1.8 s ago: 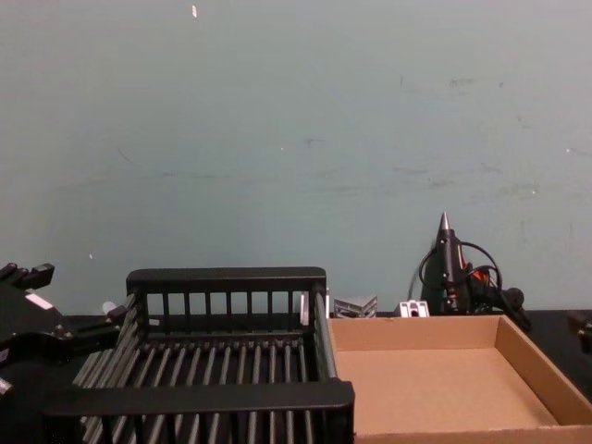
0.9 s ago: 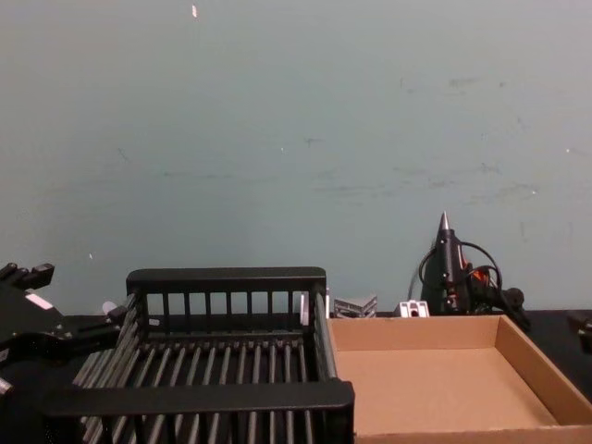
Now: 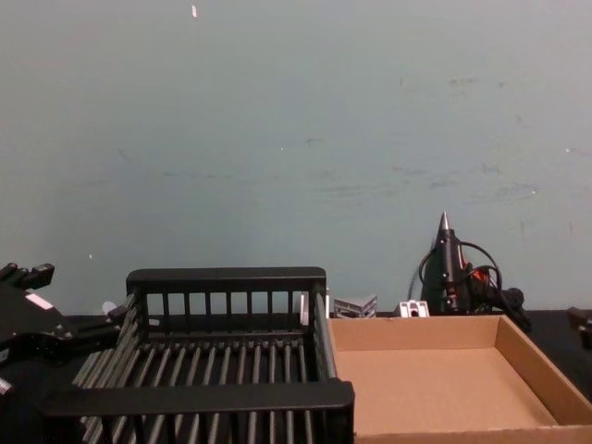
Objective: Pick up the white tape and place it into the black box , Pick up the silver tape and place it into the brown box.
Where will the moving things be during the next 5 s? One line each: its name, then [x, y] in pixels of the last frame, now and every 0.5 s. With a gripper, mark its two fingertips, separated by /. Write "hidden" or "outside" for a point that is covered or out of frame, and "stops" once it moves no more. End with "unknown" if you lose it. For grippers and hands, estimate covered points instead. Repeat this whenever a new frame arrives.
right gripper: [571, 315]/[590, 310] [572, 303]/[590, 300] [583, 317]/[590, 313] outside outside outside outside outside outside outside outside

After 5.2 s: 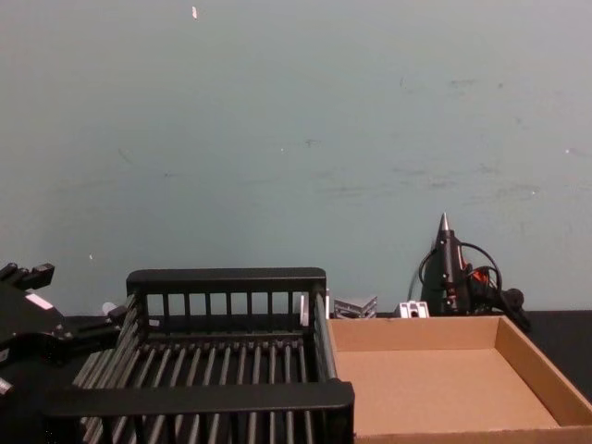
white tape roll: hidden hidden hidden [549, 442] [538, 398] [454, 332] [354, 263] [262, 263] [233, 308] [228, 320] [238, 369]
right gripper: outside outside outside outside [551, 349]/[562, 337] [473, 299]/[483, 288] [375, 237]/[384, 227] [283, 235]/[292, 226] [253, 280]/[262, 270] [245, 290]/[257, 277] [230, 299]/[268, 269]

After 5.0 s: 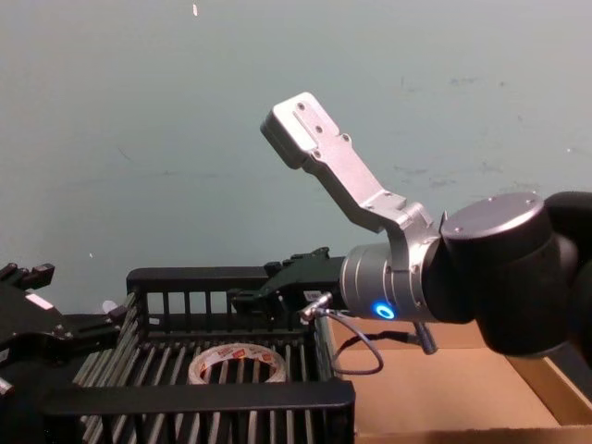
right gripper: [230, 299]/[268, 269] [221, 305]/[279, 262] [224, 298]/[283, 253] [259, 266]/[318, 225] [343, 268]/[402, 227] [399, 322]/[453, 288] [423, 389]/[471, 369] [442, 442]/[486, 434] outside outside outside

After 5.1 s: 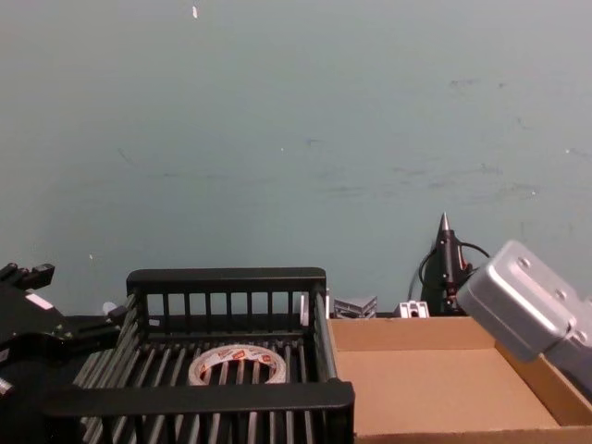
silver tape roll: hidden hidden hidden hidden hidden [434, 359] [451, 280] [442, 306] [436, 339] [432, 365] [433, 365]
right gripper: outside outside outside outside outside [436, 332]/[450, 314] [457, 259]/[470, 247] [446, 282]/[462, 269] [437, 309]/[458, 295] [427, 332]/[456, 315] [415, 337]/[467, 307]

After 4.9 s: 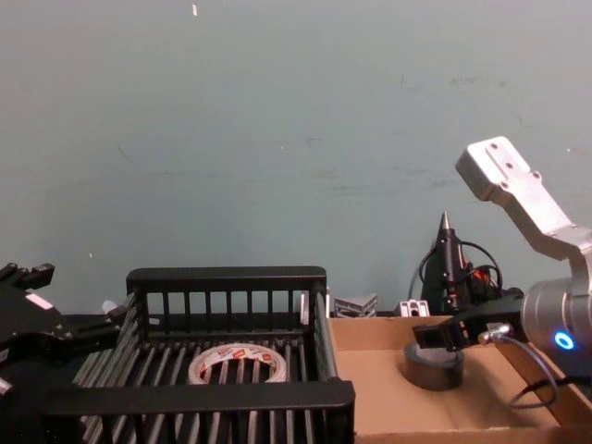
right gripper: [416, 337]/[465, 308] [409, 339]/[472, 303] [413, 330]/[476, 294] [424, 307]/[486, 269] [437, 323]/[500, 278] [460, 363]/[527, 320] [489, 400]/[563, 368] [513, 429]/[590, 407] stops

